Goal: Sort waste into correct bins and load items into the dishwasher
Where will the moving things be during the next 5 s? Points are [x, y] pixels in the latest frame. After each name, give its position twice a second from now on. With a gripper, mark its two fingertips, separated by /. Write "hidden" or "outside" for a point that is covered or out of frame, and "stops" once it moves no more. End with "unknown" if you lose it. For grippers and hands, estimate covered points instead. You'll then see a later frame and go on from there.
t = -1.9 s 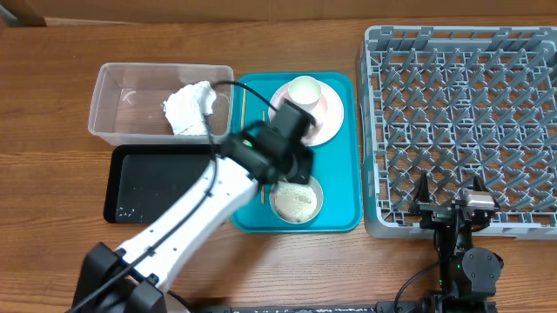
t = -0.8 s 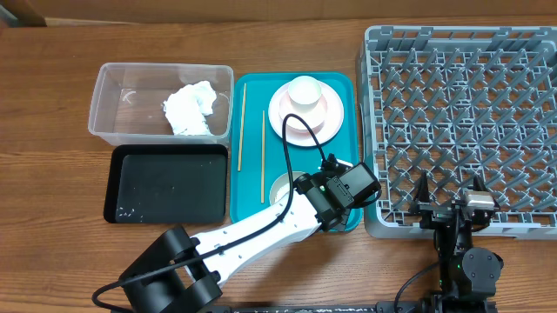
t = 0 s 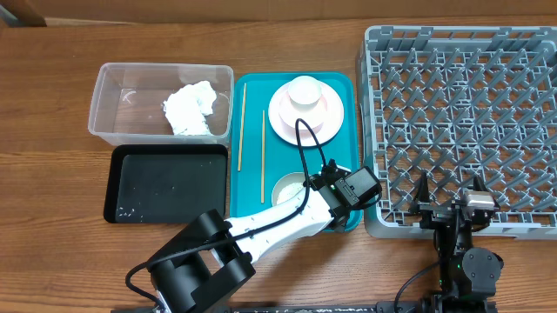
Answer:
white bowl: [298, 198] [291, 191] [285, 184] [264, 177] [233, 169] [211, 165] [191, 164] [175, 171] [170, 176] [171, 170] [172, 164]
white rice: [297, 201] [290, 195] [283, 189] [261, 182] [229, 175] [205, 170] [184, 170] [166, 178] [158, 193] [158, 199] [161, 197]
robot's left gripper: [319, 210]/[321, 210] [317, 208]/[317, 208] [307, 193]/[307, 193] [275, 166]/[275, 166] [248, 153]/[248, 153] [232, 154]/[232, 154] [206, 148]/[206, 148] [183, 157]/[183, 157] [164, 162]/[164, 162] [167, 162]/[167, 162] [163, 154]/[163, 154]

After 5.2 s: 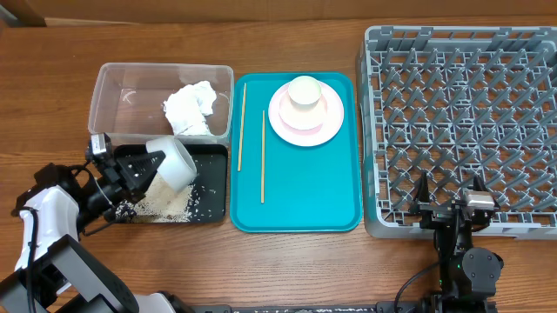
white bowl: [172, 163] [172, 161] [176, 170] [187, 175] [214, 170] hidden hidden hidden [309, 191] stops
robot's left gripper: [162, 154]/[162, 154] [162, 153]/[162, 153] [163, 155]/[163, 155] [182, 166]/[182, 166] [244, 167]/[244, 167] [319, 213]/[319, 213] [311, 197]/[318, 198] [290, 178]/[325, 179] [175, 147]/[217, 124] [152, 152]/[191, 124] [153, 152]/[191, 124]

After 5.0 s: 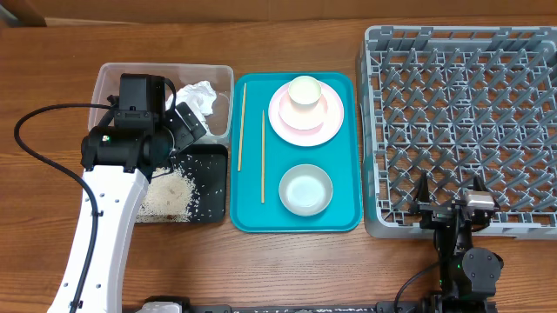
robot's right gripper: [424, 174]/[474, 177] [424, 174]/[474, 177] [403, 179]/[442, 178] [417, 172]/[462, 171] [406, 108]/[436, 103] [347, 96]/[375, 92] [367, 104]/[389, 102] [376, 119]/[396, 118] [375, 145]/[386, 144] [371, 161]/[382, 162] [371, 179]/[376, 179]

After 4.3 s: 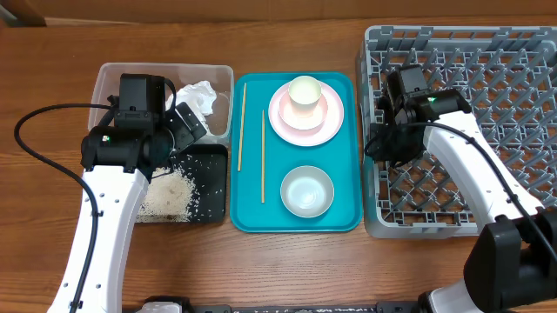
robot's right gripper: [372, 156]/[382, 156] [371, 177]/[378, 177] [371, 181]/[376, 181] [366, 183]/[371, 184] [362, 184]/[376, 188] [353, 95]/[371, 97] [295, 91]/[306, 87] [293, 91]/[299, 89] [289, 95]/[295, 93] [287, 97]/[293, 94] [293, 101]/[294, 101]

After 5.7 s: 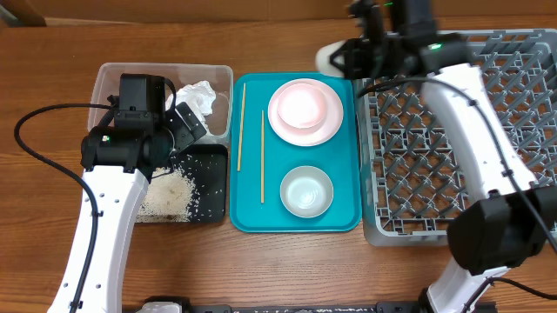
cream cup: [336, 59] [348, 81] [328, 107] [327, 106] [327, 106] hidden [327, 106] hidden hidden hidden hidden
small pink bowl: [302, 106] [296, 107] [288, 109] [288, 109] [288, 109] [288, 109] [288, 109] [288, 109] [292, 106] [296, 103] [298, 102]
robot's right gripper: [335, 62]/[335, 62] [365, 63]/[367, 63] [366, 80]/[367, 80] [323, 107]/[330, 109] [310, 120]/[320, 126] [313, 106]/[323, 114] [318, 108]/[326, 114] [318, 106]/[325, 112] [323, 105]/[323, 106] [324, 106]/[324, 106] [330, 103]/[331, 103]

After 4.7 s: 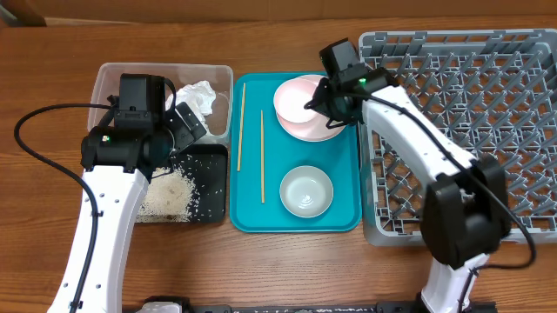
cream cup: hidden hidden [319, 94] [305, 95] [303, 97] [302, 96] [301, 96] hidden hidden hidden [337, 80]
robot's right gripper: [326, 106]/[327, 106] [322, 101]/[323, 101] [314, 106]/[314, 106] [302, 109]/[302, 109] [295, 118]/[307, 114] [287, 104]/[309, 97] [277, 87]/[291, 80] [279, 104]/[296, 97] [288, 107]/[292, 105] [293, 101]/[293, 101] [358, 51]/[358, 51]

